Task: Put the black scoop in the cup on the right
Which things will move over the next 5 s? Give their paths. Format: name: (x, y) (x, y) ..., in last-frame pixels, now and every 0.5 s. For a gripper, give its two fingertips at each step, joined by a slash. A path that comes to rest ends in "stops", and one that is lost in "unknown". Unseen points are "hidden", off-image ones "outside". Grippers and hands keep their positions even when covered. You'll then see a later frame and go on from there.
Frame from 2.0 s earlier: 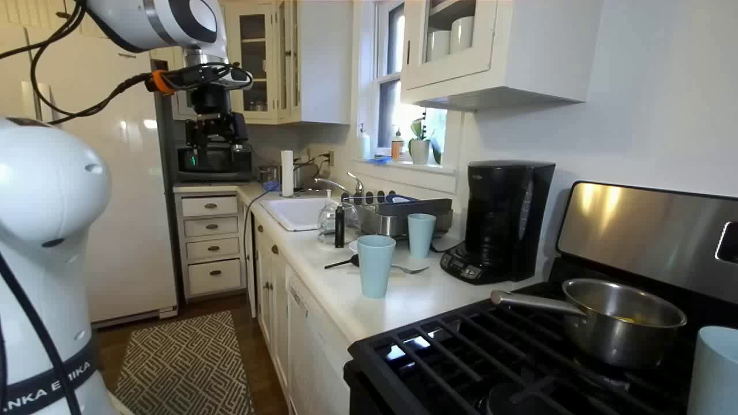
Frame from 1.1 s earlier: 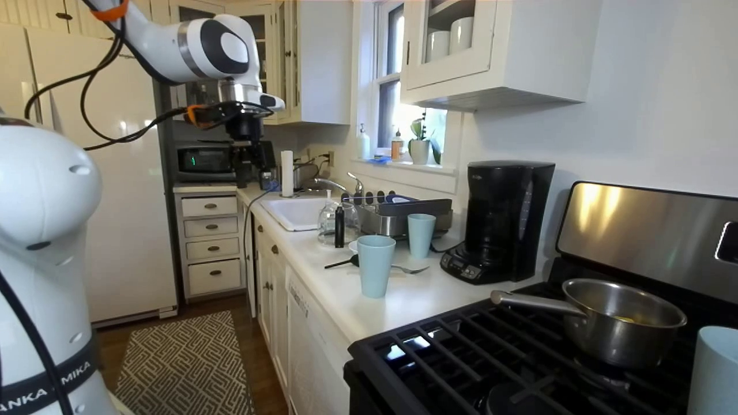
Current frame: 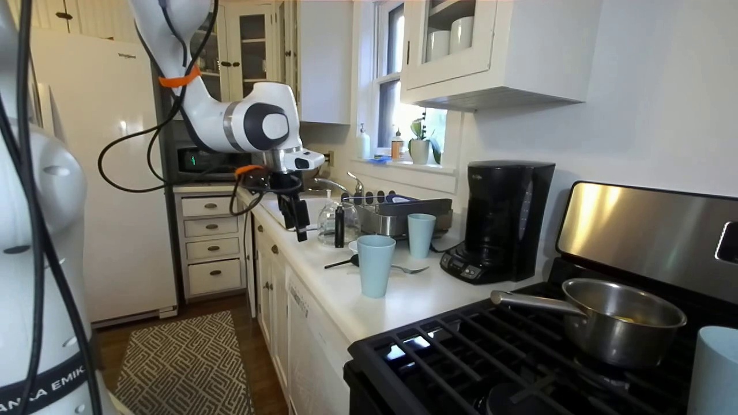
black scoop: (346, 262) (346, 262) (346, 262) (346, 262) (346, 262) (346, 260) (347, 258) (351, 250) (355, 240) stops
gripper: (303, 240)/(291, 228) (308, 245)/(297, 233) (323, 258)/(313, 245) (332, 263)/(322, 251) (339, 266)/(333, 259) (340, 265)/(338, 262) (341, 263)/(340, 262) (346, 255)/(345, 254) (355, 243)/(355, 242) stops

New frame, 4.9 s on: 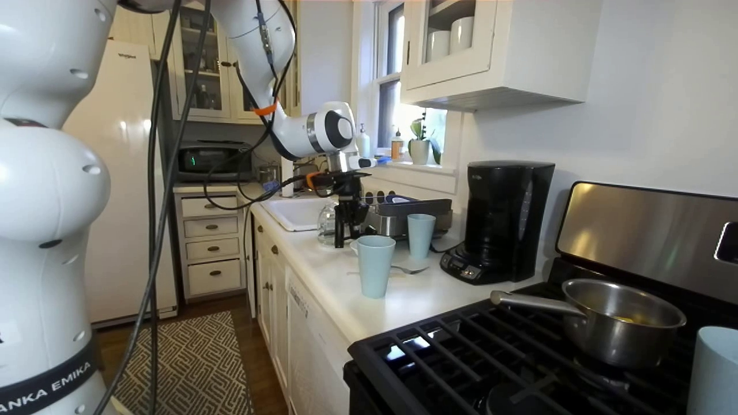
gripper: (357, 237)/(356, 237) (358, 241)/(357, 241) (363, 245)/(362, 245) (366, 249)/(365, 249) (361, 252)/(360, 252) (354, 250)/(353, 249) (356, 246)/(355, 245) (359, 250)/(358, 249) (361, 250)/(360, 249) (364, 249)/(363, 248) (367, 250)/(366, 250)

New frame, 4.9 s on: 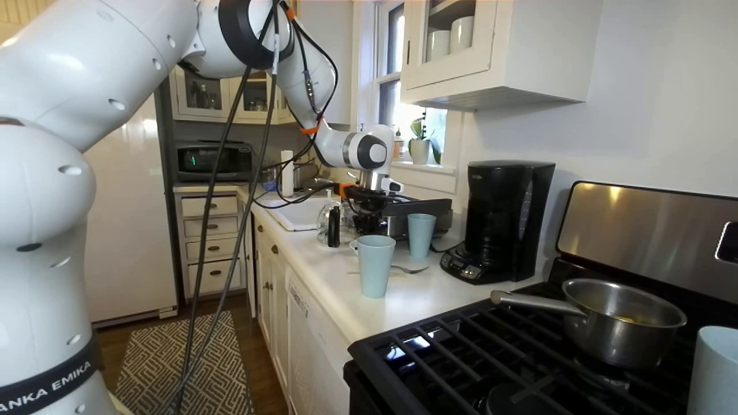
black scoop: (367, 243) (364, 244) (362, 246) (361, 243) (361, 242) (361, 240) (362, 236) (361, 229) (356, 217) (347, 193) (335, 170)
gripper: (367, 250)/(366, 249) (364, 251)/(363, 251) (360, 249)/(359, 249) (357, 247)/(356, 247) (357, 242)/(356, 241) (355, 238)/(355, 237) (355, 234)/(354, 233) (353, 225)/(353, 224) (350, 212)/(350, 211) (343, 189)/(342, 187) (333, 162)/(333, 161)

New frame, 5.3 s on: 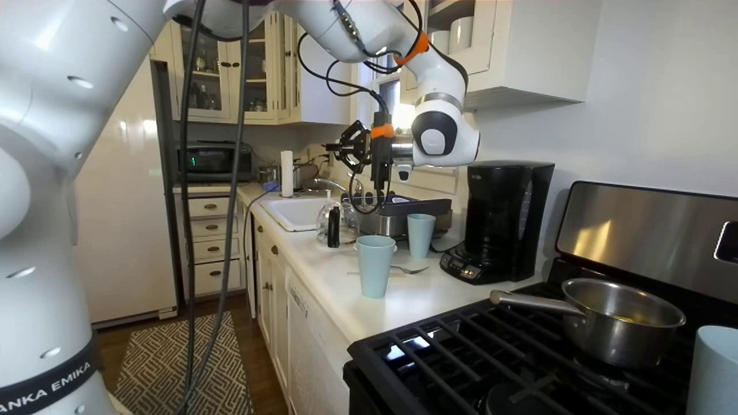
black scoop: (326, 156) (320, 151) (320, 164) (325, 179) (329, 192) (335, 204) (344, 219) (351, 231) (357, 238) (364, 245) (367, 252)
gripper: (327, 151)/(327, 150) (320, 145)/(320, 143) (321, 158)/(321, 156) (334, 182)/(334, 180) (334, 184)/(334, 182) (341, 197)/(341, 195) (351, 213)/(351, 212) (355, 226)/(355, 225) (356, 237)/(356, 235) stops

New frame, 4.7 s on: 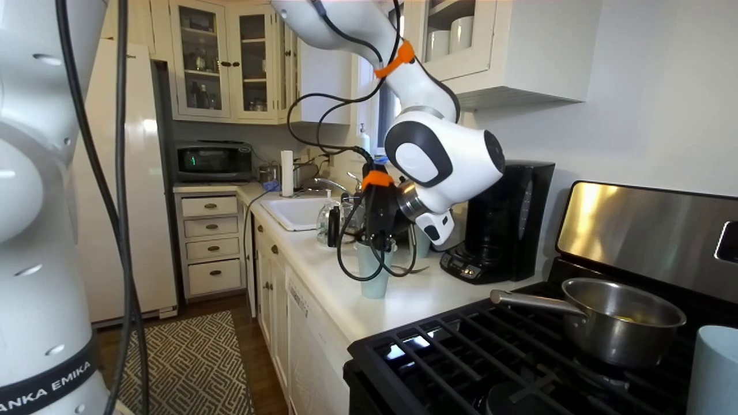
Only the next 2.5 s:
gripper: (357, 241)/(356, 239) (362, 242)/(362, 240) (366, 249)/(363, 235) (372, 240)/(362, 213) (379, 225)/(364, 200) (384, 197)/(364, 183)

